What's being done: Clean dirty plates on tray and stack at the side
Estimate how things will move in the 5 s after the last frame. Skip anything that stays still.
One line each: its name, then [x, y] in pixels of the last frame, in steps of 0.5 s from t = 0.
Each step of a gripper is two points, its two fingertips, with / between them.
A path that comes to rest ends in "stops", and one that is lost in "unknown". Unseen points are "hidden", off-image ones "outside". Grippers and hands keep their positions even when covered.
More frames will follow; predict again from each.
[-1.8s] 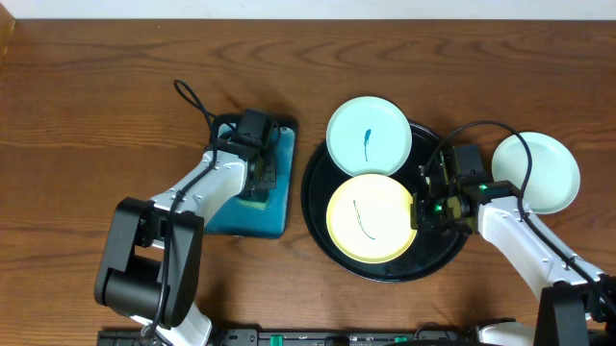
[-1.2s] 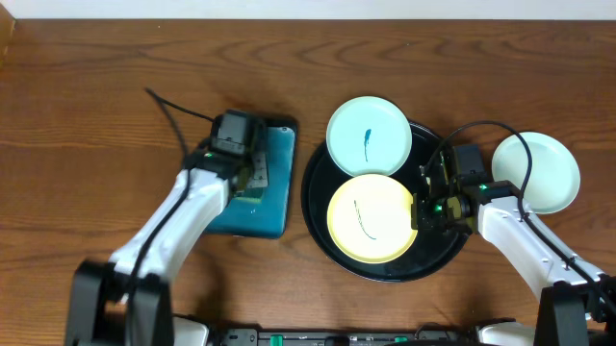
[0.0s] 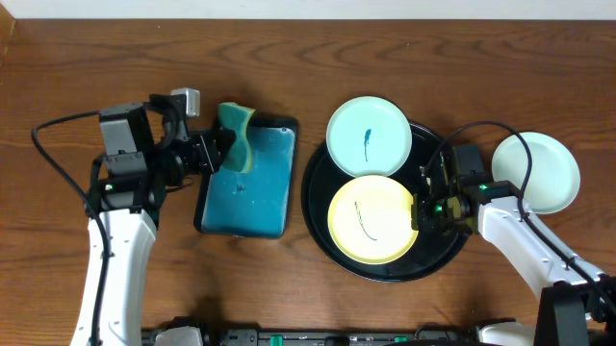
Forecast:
green and yellow sponge: [235, 137] [237, 142] [239, 147] stops
robot's left gripper: [230, 135]/[232, 135] [233, 146]/[234, 146] stops

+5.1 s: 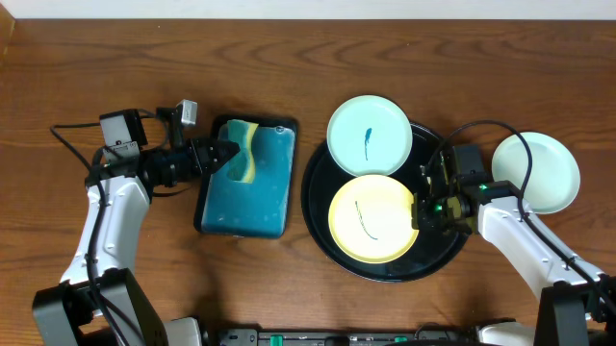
green and yellow sponge: [241, 151] [241, 161] [247, 178] [286, 185] [372, 208] [365, 213] [354, 213] [365, 225] [378, 238] [368, 222] [347, 209]
robot's left gripper: [235, 148]/[237, 147] [236, 160]/[237, 159] [241, 174]/[244, 173] [285, 174]/[288, 174] [368, 201]/[370, 202] [379, 227]/[381, 228] [347, 202]/[350, 203] [356, 208]/[358, 208] [383, 238]/[385, 238] [366, 218]/[368, 218] [346, 202]/[349, 202]
robot's right gripper: [415, 216]/[415, 216] [414, 215]/[414, 215] [414, 215]/[414, 215] [415, 219]/[415, 219] [413, 226]/[413, 226] [413, 226]/[413, 226] stops

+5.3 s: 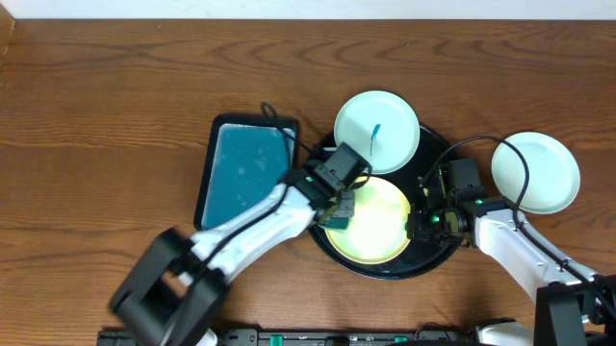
green and yellow sponge: [337, 208] [275, 182] [267, 185] [260, 188] [256, 189] [254, 189] [252, 189] [254, 189] [257, 186] [256, 192] [252, 195]
yellow plate: [368, 220] [369, 222] [369, 222] [369, 222] [369, 222] [369, 222] [369, 222] [371, 219] [377, 210] [404, 190] [414, 186]
robot's left gripper: [331, 200]/[334, 200] [268, 171]/[271, 171] [250, 178]/[253, 178] [252, 181]/[255, 181] [251, 172]/[253, 172] [246, 174]/[249, 174] [248, 181]/[250, 181] [250, 181]/[252, 181] [257, 179]/[259, 178] [253, 187]/[256, 187] [248, 189]/[250, 189]
robot's right gripper: [409, 227]/[409, 227] [409, 227]/[409, 227] [409, 227]/[409, 227] [409, 227]/[409, 227] [409, 227]/[409, 227] [409, 227]/[409, 227] [409, 227]/[409, 227] [409, 227]/[409, 227] [420, 212]/[420, 212] [451, 192]/[451, 192] [457, 188]/[457, 188]

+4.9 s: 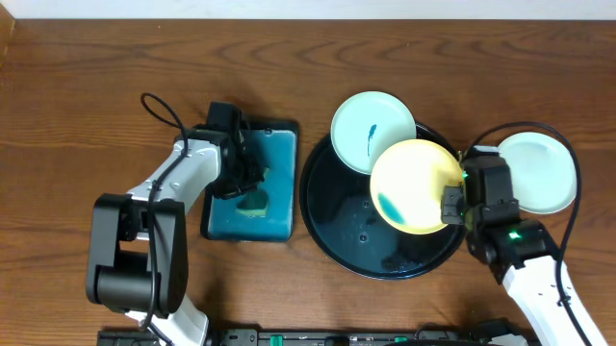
yellow plate: [417, 186] [401, 185] [388, 176] [380, 171] [385, 162] [389, 161] [410, 160] [437, 160] [474, 163] [526, 161] [537, 172]
robot's right gripper: [461, 189]/[461, 189] [444, 176]/[444, 176] [426, 162]/[426, 162] [414, 155]/[414, 155] [415, 148]/[415, 148] [419, 147]/[419, 147] [463, 162]/[463, 162] [474, 173]/[474, 173] [503, 191]/[503, 191] [549, 200]/[549, 200] [556, 186]/[559, 211]

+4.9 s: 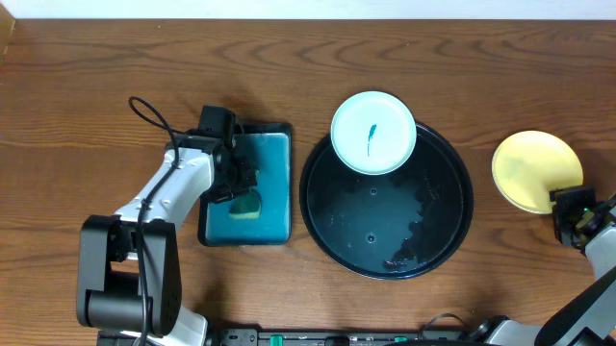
mint plate with blue stain: [373, 133] [373, 133] [373, 133] [373, 137] [372, 159] [372, 181] [373, 188] [375, 191] stops
robot's left gripper: [240, 190]/[242, 189] [240, 190]/[242, 189] [240, 190]/[242, 189] [240, 190]/[242, 189] [240, 190]/[242, 189] [240, 190]/[242, 190] [240, 189]/[242, 188] [236, 175]/[238, 175] [240, 192]/[243, 192] [243, 193]/[245, 192] [241, 175]/[243, 174]
robot's right gripper: [556, 191]/[559, 213] [494, 142]/[510, 157] [420, 143]/[445, 147] [407, 143]/[420, 144] [407, 148]/[407, 148] [406, 175]/[406, 175] [426, 195]/[426, 195] [420, 194]/[420, 194] stops

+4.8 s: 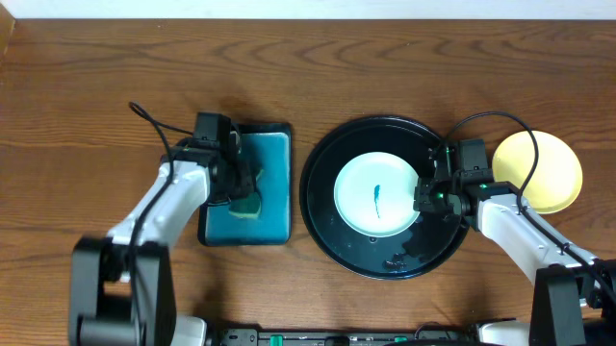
green and yellow sponge: [246, 194] [247, 169] [244, 161] stops
robot's left gripper: [243, 188]/[245, 188] [245, 167]/[247, 166] [240, 159]/[242, 159] stops

